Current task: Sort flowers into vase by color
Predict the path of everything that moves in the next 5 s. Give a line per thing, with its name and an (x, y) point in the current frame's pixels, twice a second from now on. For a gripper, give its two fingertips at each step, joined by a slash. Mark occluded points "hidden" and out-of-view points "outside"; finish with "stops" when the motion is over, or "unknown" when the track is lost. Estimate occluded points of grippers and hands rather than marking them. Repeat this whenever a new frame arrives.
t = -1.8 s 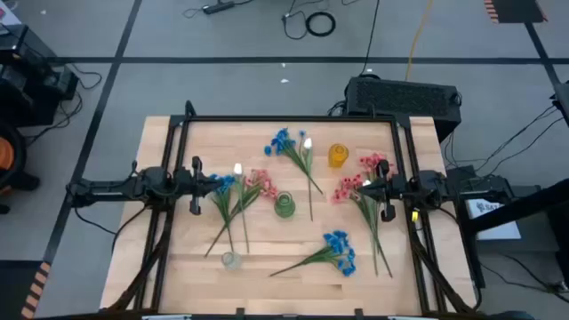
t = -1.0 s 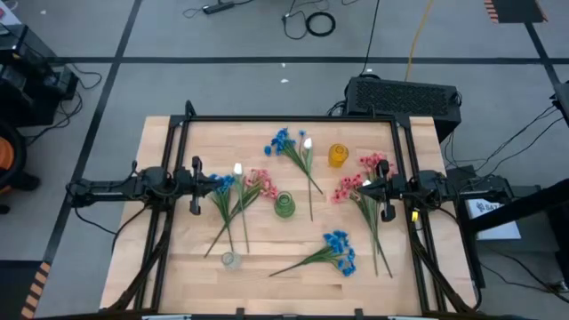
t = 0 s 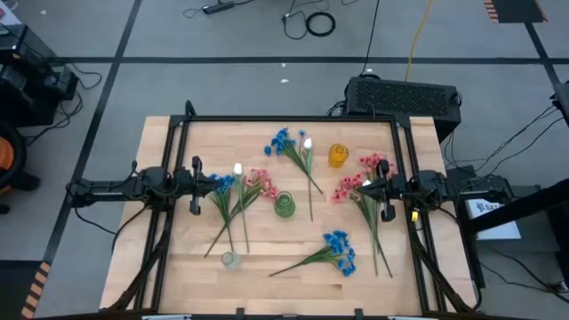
robot's left gripper: (224, 184)/(224, 184) (224, 184)/(224, 184) (224, 184)/(224, 184) (224, 184)/(224, 184) (224, 184)/(224, 184) (224, 184)/(224, 184) (223, 183)/(223, 184) (223, 178)/(223, 178) (208, 155)/(208, 156) (241, 179)/(241, 180) (244, 197)/(244, 197)
robot's right gripper: (357, 190)/(357, 190) (357, 190)/(357, 190) (357, 190)/(357, 190) (357, 190)/(357, 190) (357, 189)/(357, 189) (368, 178)/(368, 178) (357, 160)/(357, 160) (321, 186)/(321, 186) (319, 203)/(319, 203) stops

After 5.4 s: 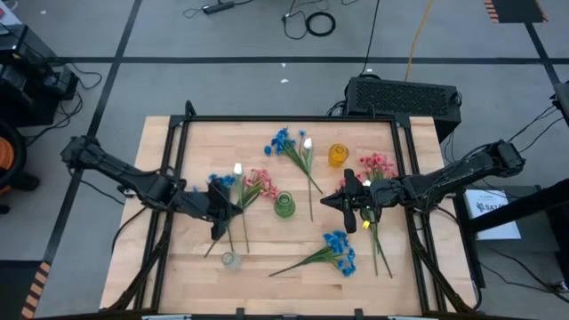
white tulip: (241, 201) (241, 201) (241, 201) (241, 201) (241, 201) (241, 201) (241, 201) (241, 201) (246, 188) (252, 171) (259, 155)
robot's left gripper: (243, 211)/(243, 211) (248, 205)/(248, 205) (245, 195)/(250, 200) (242, 200)/(247, 205) (238, 205)/(246, 211) (237, 209)/(246, 215) (238, 213)/(248, 217) (242, 216)/(250, 219) (244, 216)/(245, 217) (250, 206)/(250, 206) (256, 182)/(256, 182)

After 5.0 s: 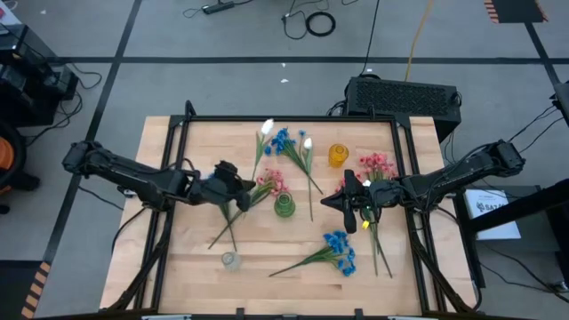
white tulip: (259, 155) (261, 153) (259, 160) (265, 161) (270, 169) (271, 180) (276, 184) (302, 181) (339, 185) (339, 197) (341, 204)
robot's left gripper: (256, 182)/(256, 182) (261, 174)/(261, 174) (264, 184)/(264, 184) (270, 187)/(270, 187) (272, 196)/(272, 196) (271, 201)/(271, 202) (271, 201)/(271, 203) (268, 192)/(266, 207) (264, 191)/(264, 206) (255, 185)/(260, 197) (253, 190)/(258, 202)
robot's right gripper: (321, 202)/(321, 202) (318, 195)/(318, 195) (315, 193)/(315, 193) (304, 190)/(304, 190) (268, 191)/(269, 185) (262, 198)/(262, 187) (262, 196)/(262, 195) (291, 190)/(291, 190) (327, 195)/(327, 195) (322, 210)/(322, 210) (325, 224)/(325, 223)

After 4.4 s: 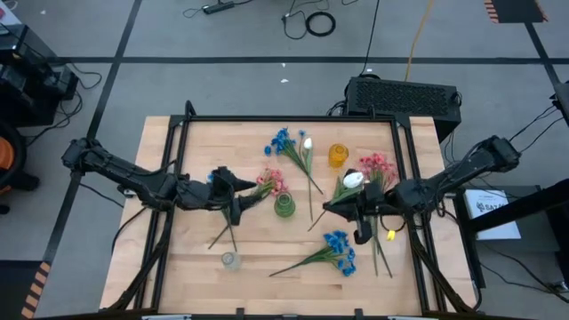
white tulip: (339, 196) (340, 203) (345, 204) (362, 184) (361, 176) (361, 168) (359, 157) (365, 136) (362, 123) (354, 123) (349, 125)
robot's left gripper: (257, 184)/(261, 196) (253, 190)/(258, 202) (253, 189)/(258, 202) (253, 189)/(258, 201) (255, 184)/(260, 197) (255, 177)/(261, 190) (260, 179)/(264, 193) (260, 175)/(265, 188) (259, 167)/(265, 179) stops
robot's right gripper: (323, 207)/(323, 207) (324, 221)/(324, 221) (325, 219)/(325, 219) (351, 193)/(351, 193) (351, 183)/(351, 183) (341, 181)/(341, 181) (341, 165)/(341, 164) (349, 137)/(349, 137) (354, 119)/(354, 119) (337, 136)/(337, 136) (338, 133)/(338, 133)

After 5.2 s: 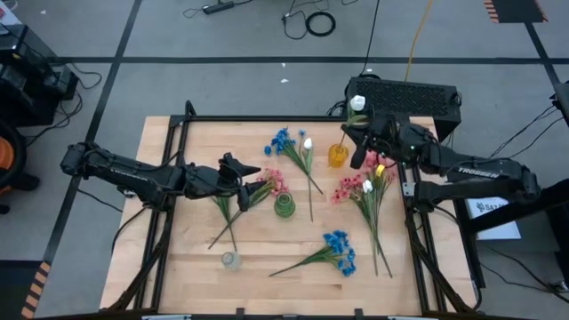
white tulip: (351, 120) (348, 123) (332, 148) (323, 159) (300, 165) (284, 172) (283, 173) (283, 174) (277, 178) (272, 183) (268, 186)
robot's left gripper: (261, 169)/(266, 181) (261, 169)/(266, 181) (261, 169)/(267, 181) (260, 171)/(266, 183) (267, 175)/(270, 188) (268, 174)/(271, 188) (268, 172)/(271, 186) (269, 169)/(271, 184) (269, 173)/(271, 188) (267, 178)/(269, 194) (258, 181)/(260, 195)
robot's right gripper: (341, 126)/(341, 126) (336, 136)/(336, 136) (319, 161)/(319, 161) (309, 172)/(309, 172) (288, 175)/(288, 175) (275, 179)/(275, 179) (276, 179)/(276, 178) (276, 179)/(276, 178) (274, 181)/(275, 181) (270, 188)/(270, 187) (268, 190)/(268, 190)

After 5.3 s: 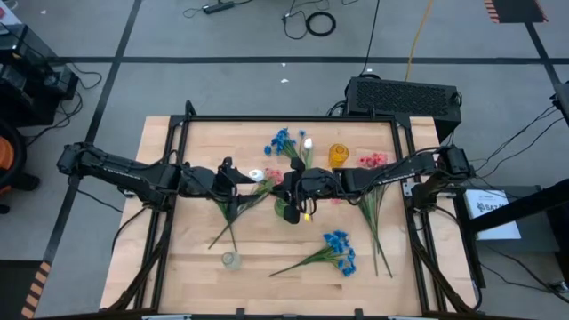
white tulip: (309, 170) (309, 170) (309, 170) (309, 170) (309, 170) (309, 170) (309, 170) (301, 173) (298, 157) (316, 144) (333, 156)
blue flower bunch: (290, 152) (290, 152) (290, 152) (290, 152) (290, 152) (290, 152) (290, 152) (274, 167) stops
robot's right gripper: (269, 192)/(270, 190) (271, 197)/(273, 185) (287, 194)/(291, 176) (308, 189)/(317, 176) (306, 190)/(317, 182) (303, 192)/(314, 185) (307, 191)/(314, 187) (311, 188)/(311, 187) (310, 175)/(310, 175) (330, 163)/(330, 163) (348, 183)/(348, 183)

